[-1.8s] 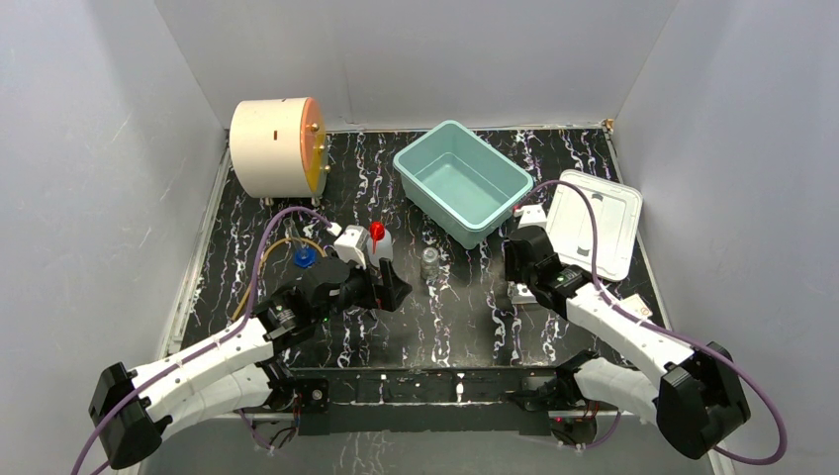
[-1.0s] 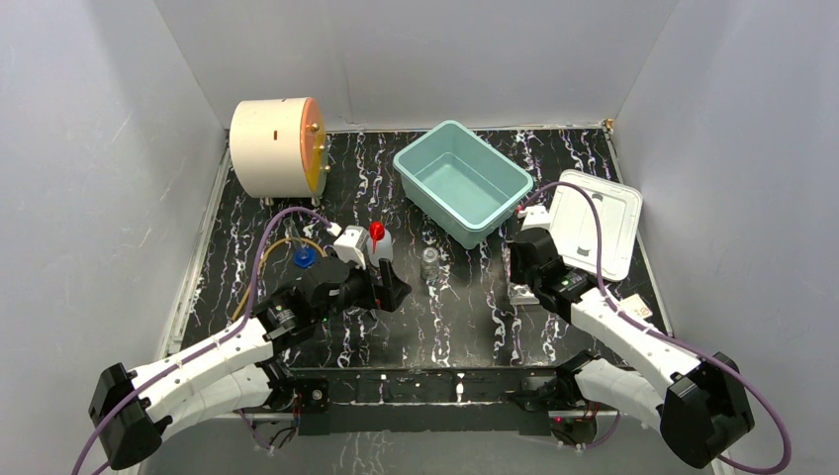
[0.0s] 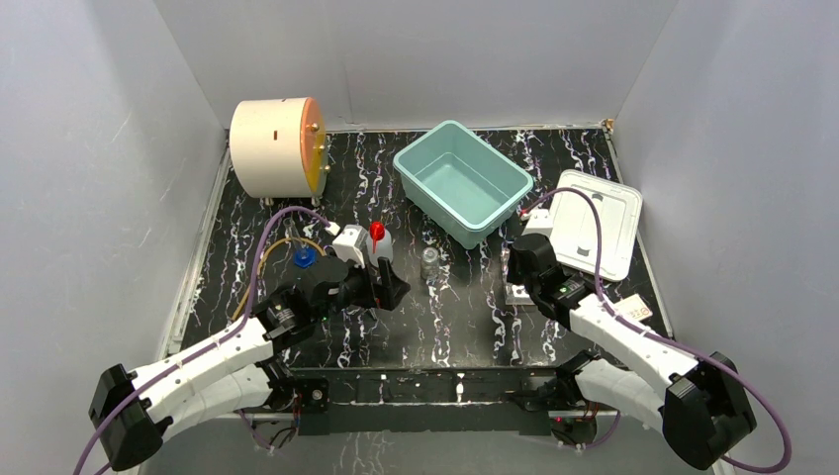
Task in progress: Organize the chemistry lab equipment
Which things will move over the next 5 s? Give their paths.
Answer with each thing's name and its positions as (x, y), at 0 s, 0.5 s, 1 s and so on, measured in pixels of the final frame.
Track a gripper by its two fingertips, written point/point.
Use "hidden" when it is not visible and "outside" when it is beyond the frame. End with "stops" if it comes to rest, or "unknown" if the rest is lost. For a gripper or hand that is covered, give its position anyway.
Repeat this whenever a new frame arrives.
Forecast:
clear test tube rack: (520, 277) (519, 277) (518, 279) (515, 282) (513, 282) (512, 283) (509, 284) (505, 287) stops
robot's left gripper: (376, 278)/(409, 284) (375, 277)/(408, 284) (375, 277)/(408, 284) (375, 277)/(408, 283) (375, 278)/(408, 284) (375, 277)/(408, 283) (374, 278)/(407, 284) (374, 278)/(407, 285) (377, 278)/(410, 285) (383, 278)/(415, 284) (394, 282)/(424, 285)
robot's right gripper: (512, 261)/(516, 261) (510, 258)/(514, 258) (509, 263)/(513, 263) (500, 276)/(511, 276) (500, 259)/(518, 259) (508, 262)/(511, 262) (504, 264)/(506, 264) (500, 271)/(502, 271) (493, 277)/(507, 275) (487, 281)/(513, 278) (486, 265)/(510, 263)

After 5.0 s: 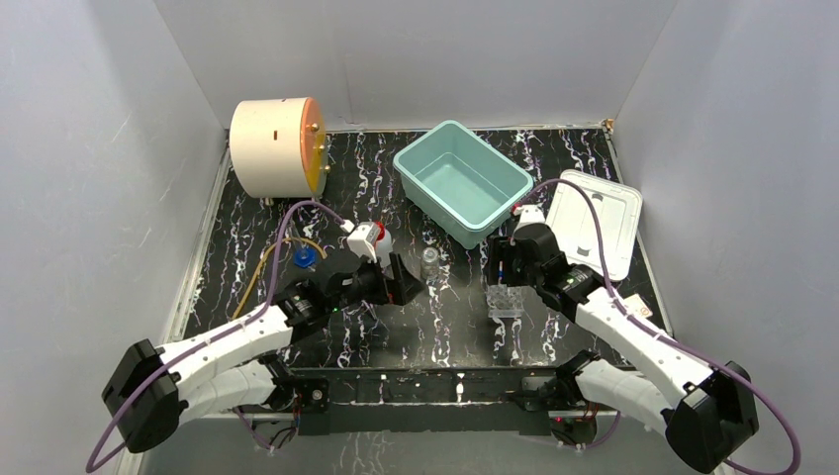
small glass bottle: (430, 264) (430, 264) (430, 264) (430, 264) (430, 264) (430, 264) (429, 261) (429, 260) hidden (457, 163) (448, 169)
robot's left gripper: (393, 281)/(423, 284) (386, 260)/(413, 260) (363, 232)/(396, 221) (320, 213)/(357, 192) (315, 216)/(352, 195) (314, 216)/(353, 196) (314, 220)/(353, 201) (309, 219)/(347, 199) (309, 219)/(347, 199) (321, 218)/(360, 201) (325, 208)/(365, 193)
robot's right gripper: (486, 268)/(510, 266) (476, 244)/(499, 243) (419, 238)/(443, 229) (412, 248)/(441, 240) (415, 256)/(441, 249) (414, 263)/(438, 256) (417, 268)/(434, 263) (407, 227)/(426, 221) (453, 156)/(474, 155) (452, 151)/(470, 149) (445, 174)/(461, 171)

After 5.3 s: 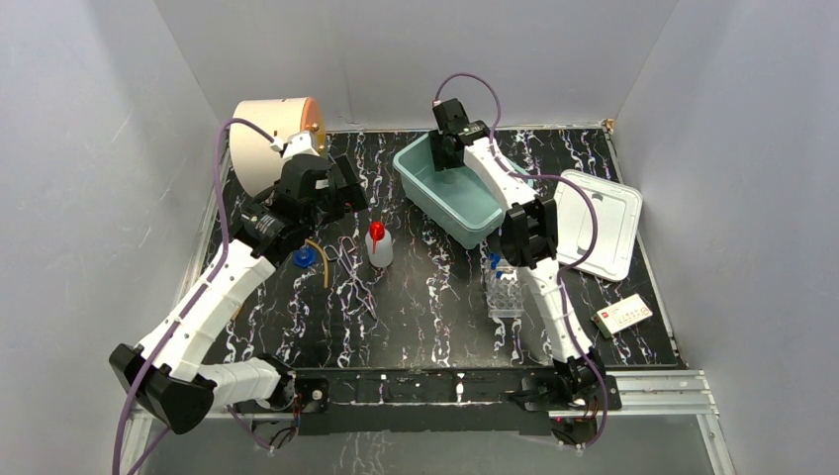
wash bottle with red cap: (379, 245) (379, 245) (379, 245) (379, 245) (379, 245) (379, 245) (375, 235) (372, 194) (422, 169) (467, 160) (465, 171)
robot's left gripper: (322, 205)/(362, 191) (323, 205)/(363, 190) (309, 204)/(348, 187) (255, 180)/(298, 156) (249, 180)/(295, 158) (253, 183)/(297, 161) (255, 183)/(300, 162) (259, 182)/(304, 162) (271, 184)/(315, 166) (288, 190)/(330, 172) (291, 191)/(332, 174)
robot's right gripper: (442, 169)/(458, 165) (436, 163)/(459, 159) (410, 138)/(437, 133) (353, 205)/(382, 192) (356, 234)/(384, 221) (366, 247)/(396, 232) (366, 244)/(387, 233) (366, 195)/(389, 184) (425, 134)/(452, 129) (461, 166)/(485, 161) (460, 170)/(481, 165)

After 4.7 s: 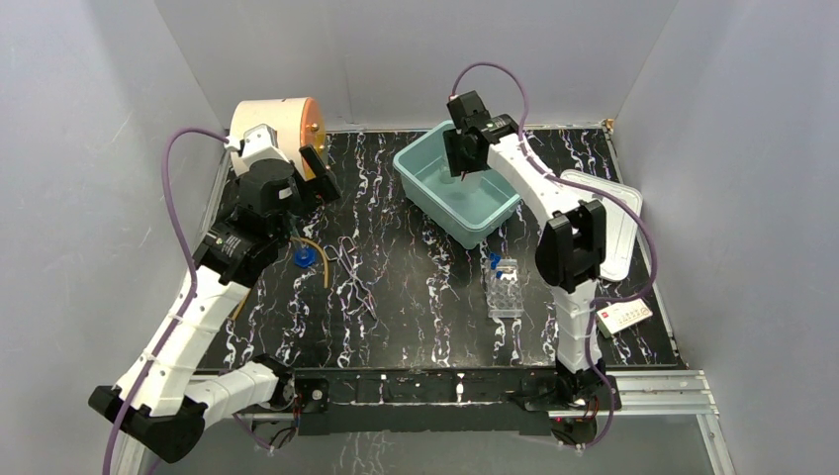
graduated cylinder with blue base: (296, 244) (296, 244) (296, 244) (296, 244) (296, 244) (297, 241) (300, 234) (307, 228) (351, 210) (378, 197) (380, 196)
robot's left gripper: (289, 191)/(331, 173) (292, 192)/(333, 174) (292, 192)/(334, 175) (284, 195)/(327, 179) (257, 245)/(291, 222) (274, 236)/(304, 219) (286, 225)/(294, 221) (292, 213)/(299, 209) (337, 196)/(343, 191) (354, 187)/(358, 182) (356, 187)/(360, 182)
robot's right gripper: (461, 173)/(483, 168) (458, 170)/(480, 165) (454, 171)/(479, 165) (454, 155)/(483, 149) (459, 126)/(489, 125) (440, 152)/(467, 150) (439, 151)/(465, 150) (427, 156)/(452, 153) (366, 207)/(381, 187) (365, 211)/(373, 196) (368, 214)/(374, 201)

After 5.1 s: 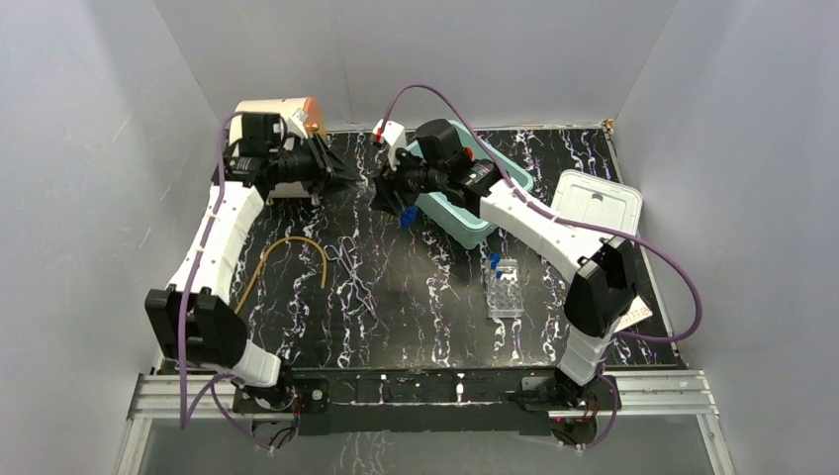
graduated cylinder with blue base: (380, 196) (402, 154) (422, 148) (427, 168) (430, 175) (430, 176) hidden hidden (430, 180) stops
robot's left gripper: (357, 182)/(361, 177) (384, 138)/(389, 134) (410, 130)/(417, 129) (423, 151)/(430, 152) (424, 152)/(436, 156) (421, 150)/(442, 156) (399, 100)/(434, 105) (293, 154)/(330, 139) (215, 164)/(256, 137) (218, 158)/(262, 134) (219, 159)/(264, 136)
robot's right gripper: (371, 204)/(382, 187) (428, 167)/(455, 152) (471, 176)/(500, 174) (471, 191)/(498, 190) (469, 194)/(495, 193) (469, 196)/(495, 195) (461, 189)/(485, 187) (384, 218)/(407, 205) (351, 276)/(370, 258) (348, 278)/(361, 265) (354, 280)/(360, 274)

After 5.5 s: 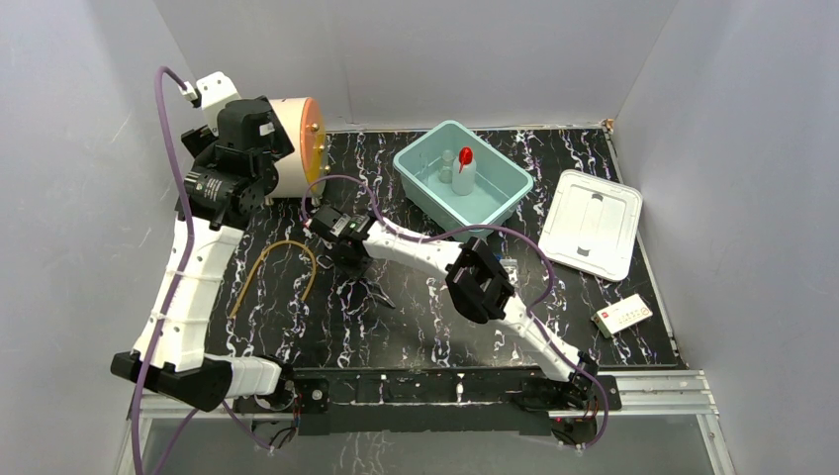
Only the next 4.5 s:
metal crucible tongs: (355, 274) (369, 245) (394, 185) (449, 156) (452, 168) (455, 176) (454, 183) (454, 188) stops
robot's left gripper: (222, 158)/(266, 135) (204, 133)/(250, 106) (206, 131)/(253, 105) (228, 129)/(276, 106) (231, 130)/(278, 109) (231, 131)/(279, 110) stops
robot's right gripper: (357, 277)/(360, 275) (357, 255)/(359, 253) (402, 184)/(405, 183) (456, 156)/(459, 154) (452, 173)/(455, 171) (458, 184)/(461, 182) (459, 193)/(462, 192) (457, 197)/(460, 195) (458, 202)/(461, 200) (452, 204)/(457, 201)

